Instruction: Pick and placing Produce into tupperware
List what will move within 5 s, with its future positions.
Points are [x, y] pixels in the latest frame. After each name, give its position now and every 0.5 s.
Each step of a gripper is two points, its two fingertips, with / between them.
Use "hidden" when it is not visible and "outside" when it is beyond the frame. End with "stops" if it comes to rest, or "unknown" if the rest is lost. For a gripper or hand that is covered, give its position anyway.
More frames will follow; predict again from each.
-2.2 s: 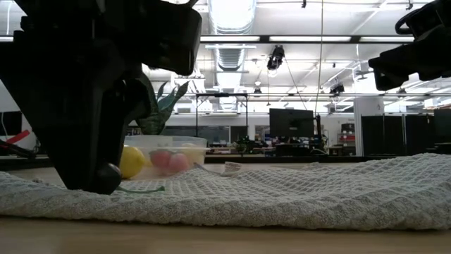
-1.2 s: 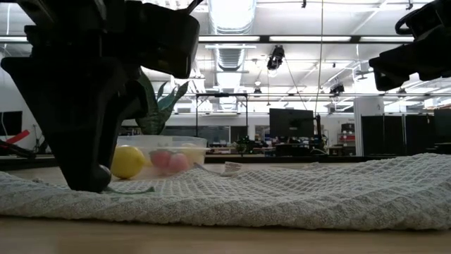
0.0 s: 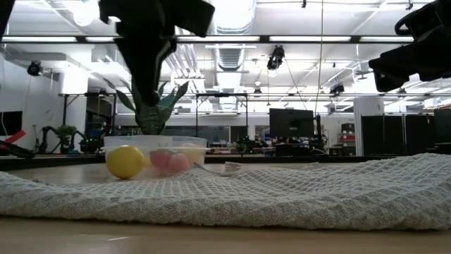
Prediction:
dark cherry with green stem: [150, 98] [154, 115] [147, 139] [144, 147] hidden hidden hidden hidden hidden hidden hidden
robot's left gripper: [153, 105]/[151, 105] [157, 119]/[157, 121] [150, 144]/[151, 146] [148, 147]/[148, 148] [163, 110]/[162, 110] [152, 102]/[142, 92] [133, 133]/[117, 130] [130, 157]/[110, 158] [134, 141]/[118, 141] [124, 146]/[131, 144] [122, 145]/[146, 140]

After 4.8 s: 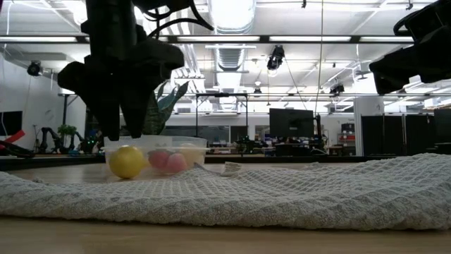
yellow lemon: [127, 162] [135, 162] [136, 162] [136, 162] [136, 162] [136, 162] [136, 162] [135, 162] [137, 162] [138, 162] [132, 162]
robot's left gripper: [122, 145]/[141, 141] [129, 146]/[155, 140] [164, 129]/[177, 115] [134, 125]/[120, 121] [152, 96]/[143, 99] [138, 122]/[127, 125] [133, 141]/[122, 147] [125, 153]/[117, 162] [127, 160]/[120, 172] [139, 159]/[130, 171] [151, 161]/[141, 170]
robot's right gripper: [383, 62]/[371, 68] [383, 62]/[370, 68] [384, 62]/[370, 68] [384, 62]/[370, 69] [383, 62]/[370, 69] [383, 62]/[369, 69] [383, 62]/[369, 69] [383, 72]/[369, 78] [383, 78]/[370, 84] stops

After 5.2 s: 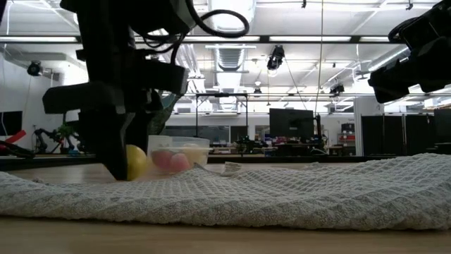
yellow lemon: [128, 162] [115, 163] [117, 162] [119, 163] [121, 163] [121, 163] [143, 135] [155, 111] [165, 91] [169, 82] [153, 117]
robot's left gripper: [149, 167]/[135, 179] [147, 175]/[131, 188] [138, 179]/[119, 190] [132, 180]/[111, 191] [133, 181]/[120, 189] [134, 181]/[122, 188] [147, 161]/[137, 166] [185, 81]/[184, 80] [182, 51]/[185, 52] [170, 90]/[172, 95] [156, 125]/[156, 132]

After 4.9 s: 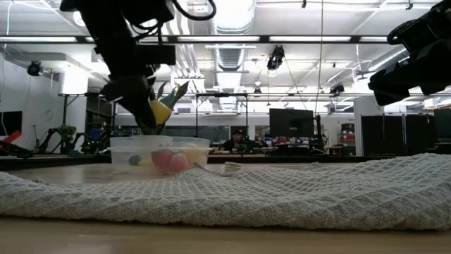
yellow lemon: [155, 113] [144, 133] [142, 142] [139, 152] [127, 157] stops
robot's left gripper: [158, 120]/[157, 127] [148, 141]/[146, 149] [150, 142]/[148, 149] [151, 141]/[148, 149] [183, 117]/[182, 119] [215, 0]/outside outside [167, 2]/[167, 2] outside [110, 31]/[110, 31] [110, 34]/[110, 34]
robot's right gripper: [383, 81]/[370, 87] [383, 81]/[370, 87] [383, 81]/[370, 87] [383, 81]/[370, 87] [383, 81]/[369, 87] [369, 33]/[358, 41] [350, 42]/[347, 44] [356, 64]/[352, 66] [355, 54]/[353, 56] [353, 58]/[351, 59] [352, 59]/[350, 60]

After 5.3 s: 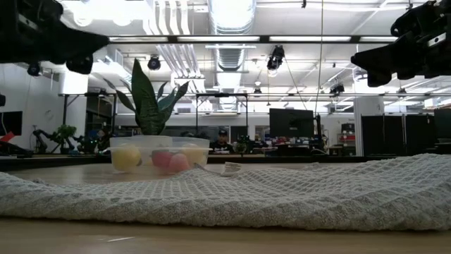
robot's left gripper: [102, 47]/[102, 47] [104, 72]/[104, 72] [103, 75]/[103, 75] stops
robot's right gripper: [352, 60]/[350, 61] [352, 60]/[350, 61] [351, 71]/[350, 71] stops

